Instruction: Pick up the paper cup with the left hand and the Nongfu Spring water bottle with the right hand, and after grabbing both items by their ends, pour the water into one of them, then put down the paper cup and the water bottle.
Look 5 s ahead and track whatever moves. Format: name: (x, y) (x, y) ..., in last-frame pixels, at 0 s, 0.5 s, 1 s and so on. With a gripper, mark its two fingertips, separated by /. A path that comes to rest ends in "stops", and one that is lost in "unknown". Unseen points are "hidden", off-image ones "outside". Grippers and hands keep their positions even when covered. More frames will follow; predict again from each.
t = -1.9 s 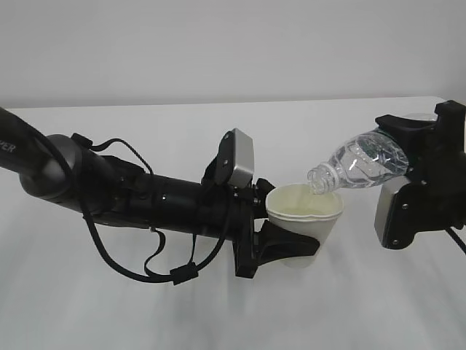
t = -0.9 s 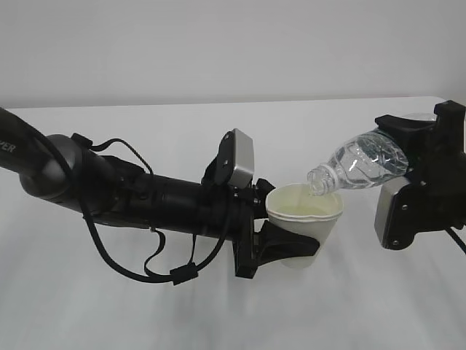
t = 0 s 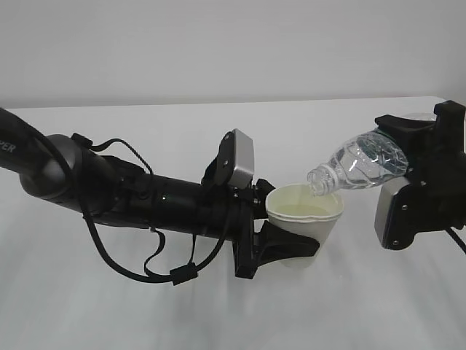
white paper cup: (304, 223) (304, 223) (304, 224) (304, 224) (304, 224) (304, 223) (305, 215) (304, 205) stops
clear water bottle with green label: (381, 153) (381, 153) (381, 154) (381, 154) (381, 154) (382, 152) (385, 150) (390, 138) (398, 125) (412, 115) (434, 102)
robot's left gripper: (304, 213)/(311, 239) (304, 213)/(311, 239) (303, 213)/(311, 239) (303, 213)/(311, 239) (303, 213)/(311, 239) (303, 212)/(311, 238) (307, 204)/(315, 229) (306, 194)/(316, 216) stops
robot's right gripper: (379, 146)/(384, 122) (379, 146)/(384, 122) (379, 146)/(384, 122) (379, 145)/(384, 121) (379, 145)/(384, 121) (377, 147)/(385, 122) (374, 150)/(388, 125) (371, 149)/(391, 126) (369, 146)/(392, 129) (369, 144)/(393, 131) (398, 128)/(425, 122)

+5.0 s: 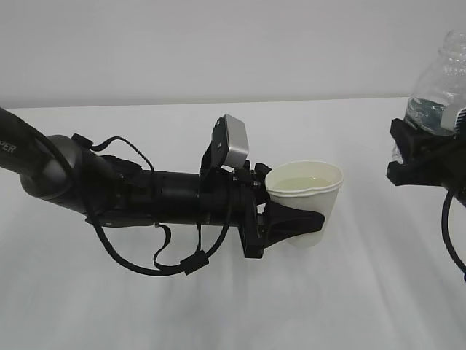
clear water bottle with green label: (434, 102) (443, 80) (442, 86) (426, 103) (402, 114) (390, 119) (385, 127) (381, 136) (377, 140) (373, 143) (369, 145)
robot's right gripper: (398, 128)/(425, 122) (406, 105)/(433, 101) (405, 108)/(431, 107) (391, 119)/(415, 119) (372, 131)/(395, 130) (362, 133)/(384, 133) (358, 147)/(379, 147) (356, 153)/(376, 153) (354, 153)/(375, 153) (340, 157)/(374, 155) (343, 161)/(377, 159)

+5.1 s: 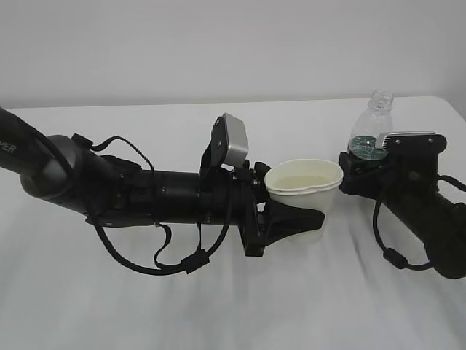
white paper cup: (304, 199) (303, 197) (301, 188) (300, 187) (295, 181) (261, 168) (248, 167) (225, 179) (205, 179) (167, 169) (131, 147)
robot's left gripper: (305, 190)/(316, 212) (305, 189)/(316, 211) (302, 179)/(315, 199) (302, 179)/(315, 198) (301, 176)/(314, 194) (259, 159)/(269, 175) (253, 160)/(263, 176) (228, 174)/(239, 189) (205, 176)/(218, 189) (171, 170)/(187, 182) (130, 138)/(150, 147)
robot's right gripper: (345, 161)/(380, 158) (358, 170)/(395, 167) (381, 173)/(422, 168) (400, 191)/(443, 185) (418, 194)/(465, 186) (420, 198)/(465, 191) stops

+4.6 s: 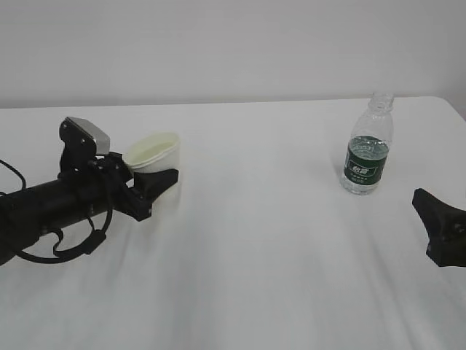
white paper cup: (154, 166) (121, 140) (98, 144) (79, 144) (85, 156) (92, 160) (96, 164) stops
robot's left gripper: (153, 161)/(170, 171) (120, 138)/(141, 145) (81, 145)/(105, 149) (74, 145)/(98, 148) (79, 159)/(103, 162) (83, 161)/(105, 164) (90, 166)/(112, 168) (91, 166)/(113, 168) (85, 172)/(118, 175) (75, 179)/(109, 182) (62, 176)/(98, 181)
robot's right gripper: (419, 199)/(465, 190) (419, 199)/(465, 190) (419, 199)/(465, 190) (417, 200)/(463, 191) (419, 216)/(465, 206) (419, 216)/(465, 206) (419, 216)/(465, 206) (418, 216)/(464, 206) (418, 216)/(464, 206) (415, 217)/(461, 207) (405, 221)/(449, 208)

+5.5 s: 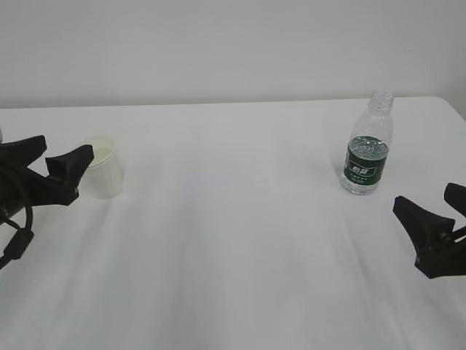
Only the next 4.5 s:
robot's left gripper: (45, 142)/(85, 148) (17, 110)/(60, 114) outside/(27, 73) outside/(5, 1) outside outside outside stops
robot's right gripper: (400, 204)/(444, 192) (400, 149)/(445, 140) (403, 100)/(448, 94) (423, 53)/outside (462, 34)/outside outside outside outside stops

